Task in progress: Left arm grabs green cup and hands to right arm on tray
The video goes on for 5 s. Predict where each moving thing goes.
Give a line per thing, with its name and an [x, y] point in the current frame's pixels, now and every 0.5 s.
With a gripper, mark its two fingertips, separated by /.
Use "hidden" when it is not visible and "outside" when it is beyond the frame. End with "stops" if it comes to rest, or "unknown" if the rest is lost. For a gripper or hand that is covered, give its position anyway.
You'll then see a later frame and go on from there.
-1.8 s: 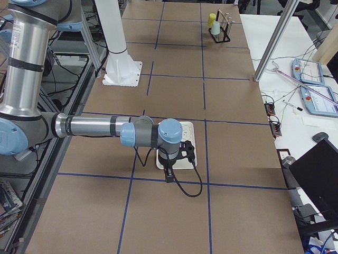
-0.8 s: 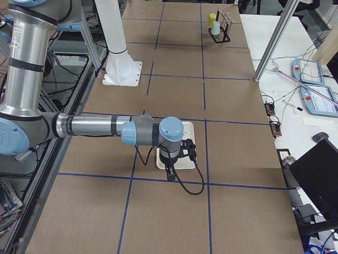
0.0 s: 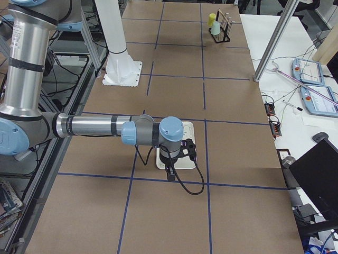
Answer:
robot's left gripper: outside/[201, 2] [206, 7]/[207, 11] [212, 17]/[214, 23] [216, 18]/[217, 24] [216, 21]/[218, 27] [215, 24]/[217, 30] [215, 26]/[216, 32] stops

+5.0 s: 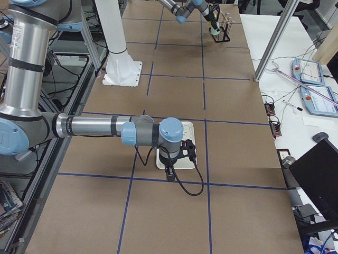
pale green cup: [215, 28] [215, 28] [215, 28] [215, 28] [215, 27] [215, 26] [217, 22] [219, 17] [213, 22] [204, 30] [198, 33]
robot's left gripper: [216, 27]/[217, 33] [215, 27]/[216, 33] [215, 27]/[216, 33] [215, 27]/[216, 33] [215, 28]/[216, 32] [215, 25]/[215, 29] [219, 17]/[220, 20] [219, 15]/[221, 18] [214, 24]/[217, 25] [204, 34]/[207, 31] [194, 40]/[198, 35]
robot's right gripper: [165, 160]/[169, 178] [165, 161]/[169, 178] [165, 161]/[169, 178] [165, 161]/[169, 178] [165, 161]/[169, 178] [165, 161]/[169, 179] [165, 161]/[169, 179] [170, 157]/[175, 174] [179, 141]/[183, 157] [191, 106]/[194, 122] [195, 72]/[197, 88]

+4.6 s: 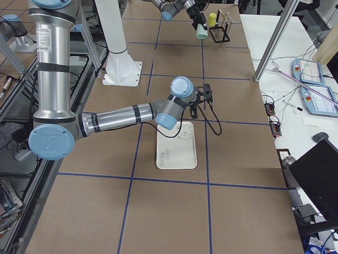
pale green cup: [202, 32] [197, 33] [192, 34] [187, 35] [184, 35] [181, 36] stops
robot's left gripper: [202, 36]/[205, 32] [193, 41]/[197, 35] [189, 40]/[192, 34] [187, 40]/[190, 33] [184, 40]/[188, 33] [180, 43]/[184, 35] [178, 45]/[182, 38] stops
robot's right gripper: [192, 98]/[195, 114] [194, 66]/[197, 82] [186, 45]/[188, 61] [182, 32]/[182, 47] [179, 29]/[178, 44] [179, 30]/[178, 44] [180, 30]/[179, 43] [179, 30]/[177, 43] [179, 29]/[177, 41] [179, 30]/[177, 40] [178, 31]/[177, 38]

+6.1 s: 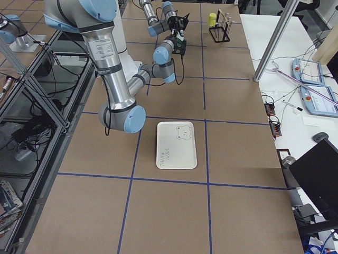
pale green cup: [180, 36] [180, 36] [178, 37] [177, 38] [177, 40] [178, 47] [183, 57] [188, 69] [194, 86] [192, 105] [186, 125]
robot's left gripper: [178, 46]/[182, 38] [177, 46]/[182, 36] [178, 46]/[183, 36] [182, 45]/[186, 34] [186, 43]/[191, 32] [196, 45]/[201, 38] [199, 39]/[203, 38] [191, 26]/[192, 31] [189, 10]/[187, 16] outside/[185, 1] outside
robot's right gripper: [176, 33]/[176, 37] [176, 35]/[176, 36] [175, 34]/[175, 35] [173, 34]/[173, 35] [173, 36]/[173, 36] [180, 46]/[180, 46] [187, 58]/[187, 59] [187, 67]/[187, 67] [192, 84]/[192, 84] [190, 108]/[190, 108] [183, 124]/[183, 124]

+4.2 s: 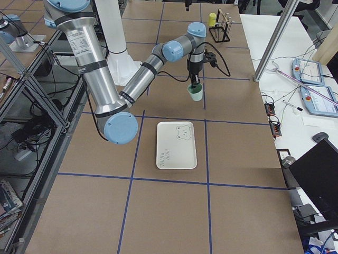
pale green cup: [195, 92] [190, 112] [185, 132] [182, 137] [180, 137] [178, 138] [178, 138] [178, 139] [178, 139] hidden hidden
robot's left gripper: [188, 4]/[186, 10] outside outside stops
robot's right gripper: [193, 93]/[193, 94] [187, 114]/[188, 115] [182, 129]/[182, 129] [181, 126]/[181, 126] [177, 126]/[177, 126] [174, 131]/[174, 131] [174, 130]/[176, 135] [175, 118]/[179, 130] [179, 125]/[185, 138] [164, 146]/[167, 163] [159, 151]/[162, 168]

